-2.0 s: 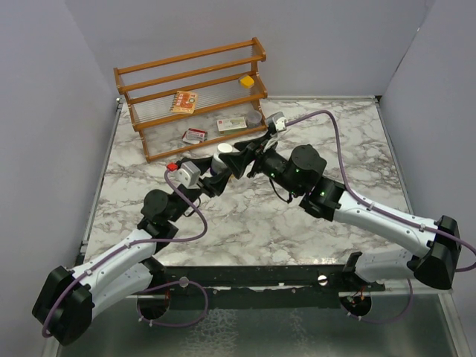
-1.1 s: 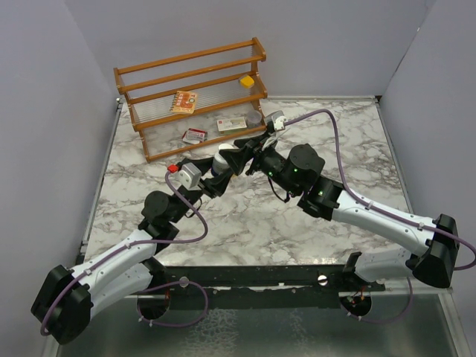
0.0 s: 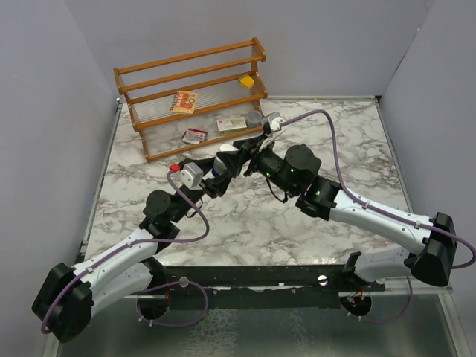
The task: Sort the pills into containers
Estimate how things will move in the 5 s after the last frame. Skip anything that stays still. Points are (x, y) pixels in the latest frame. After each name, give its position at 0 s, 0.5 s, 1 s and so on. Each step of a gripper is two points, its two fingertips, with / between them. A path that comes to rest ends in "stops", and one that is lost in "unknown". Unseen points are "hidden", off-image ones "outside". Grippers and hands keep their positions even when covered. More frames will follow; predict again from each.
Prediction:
white pill bottle: (221, 164) (221, 164) (221, 164) (221, 164) (223, 166) (228, 173) (234, 181) (238, 193) (238, 203) (237, 208) (238, 203)
white bottle cap: (227, 151) (226, 151) (226, 151) (226, 151) (228, 153) (233, 161) (238, 169) (243, 183) (244, 193) (247, 196) (256, 186)
robot's left gripper: (223, 156)/(235, 167) (223, 156)/(235, 167) (223, 156)/(235, 167) (223, 156)/(235, 167) (226, 158)/(237, 170) (233, 163)/(242, 177) (243, 172)/(248, 188) (248, 187)/(250, 205) (250, 196)/(248, 214) (250, 206)/(244, 224) (247, 203)/(243, 222)
robot's right gripper: (218, 152)/(233, 142) (217, 153)/(231, 144) (218, 152)/(231, 144) (220, 151)/(229, 145) (221, 155)/(229, 148) (225, 163)/(232, 154) (231, 173)/(236, 162) (239, 190)/(241, 177) (241, 196)/(243, 182) (243, 206)/(242, 191) (254, 193)/(256, 176)

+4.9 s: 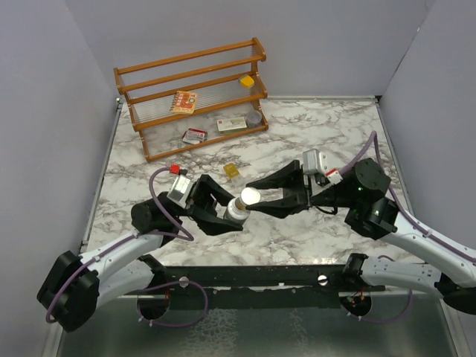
white pill bottle: (237, 210) (238, 188) (235, 174) (236, 176) hidden hidden hidden hidden hidden hidden hidden
white bottle cap: (250, 196) (265, 166) (262, 151) (277, 140) hidden hidden hidden hidden hidden hidden hidden
robot's left gripper: (249, 207)/(243, 225) (246, 176)/(251, 191) (233, 176)/(243, 186) (231, 180)/(241, 189) (231, 186)/(241, 195) (230, 192)/(240, 200) (232, 187)/(242, 195) (229, 188)/(239, 196) (228, 190)/(238, 199) stops
robot's right gripper: (247, 202)/(246, 186) (261, 159)/(267, 146) (256, 151)/(266, 145) (272, 141)/(282, 138) (278, 139)/(288, 138) (278, 145)/(287, 143) (279, 144)/(289, 143) (279, 148)/(289, 147) stops

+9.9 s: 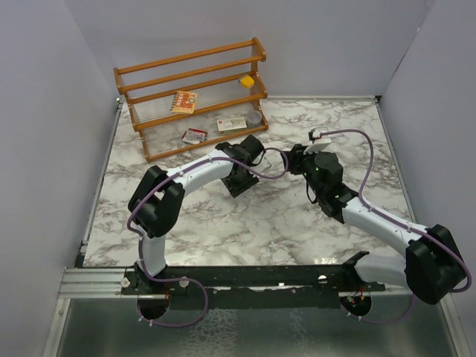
robot's right gripper: (283, 151)/(293, 150) (287, 149)/(297, 148) (290, 149)/(299, 149) (290, 149)/(300, 149) (291, 149)/(300, 149) (294, 149)/(304, 149) stops

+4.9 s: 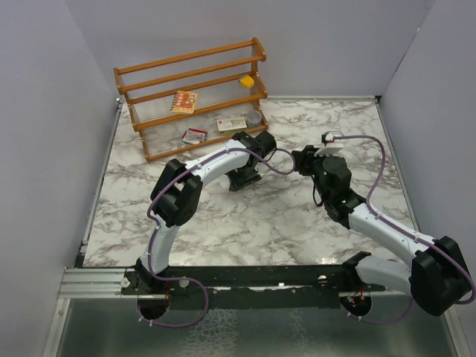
white pill bottle: (231, 179) (229, 181) hidden hidden (221, 173) (223, 184) (228, 192) (231, 194) stops
white bottle cap: hidden hidden hidden hidden (274, 140) (265, 154) (259, 167) (246, 174) (239, 178) (237, 181) (237, 183)
robot's left gripper: (224, 178)/(230, 190) (222, 180)/(229, 191) (223, 178)/(230, 189) (221, 171)/(232, 181) (217, 166)/(230, 175) (224, 182)/(234, 194) (234, 189)/(240, 204) (239, 187)/(243, 203) stops
robot's right gripper: (295, 151)/(304, 151) (294, 150)/(304, 150) (292, 152)/(302, 152) (289, 151)/(299, 151) (275, 143)/(284, 140) (258, 156)/(262, 148) (258, 173)/(258, 163) (240, 184)/(238, 172) (236, 182)/(234, 170) (235, 186)/(233, 174) (235, 191)/(233, 179)

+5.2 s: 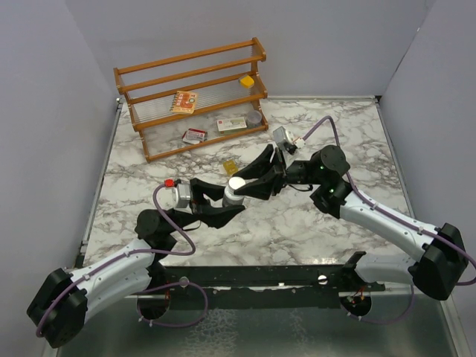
white pill bottle: (233, 196) (233, 196) (234, 193) (232, 195) (230, 196) (228, 196) (227, 193) (225, 193) stops
robot's left gripper: (239, 188)/(244, 204) (239, 188)/(243, 204) (241, 185)/(246, 202) (238, 187)/(243, 204) (236, 188)/(242, 205) (234, 186)/(239, 203) (232, 184)/(238, 201) stops
robot's right gripper: (235, 191)/(233, 179) (236, 192)/(234, 180) (236, 190)/(234, 177) (235, 191)/(233, 179) (235, 192)/(233, 179) (238, 192)/(236, 179) (237, 190)/(235, 177) (238, 184)/(236, 171) (236, 181)/(234, 168) (236, 181)/(233, 168) (235, 185)/(232, 172)

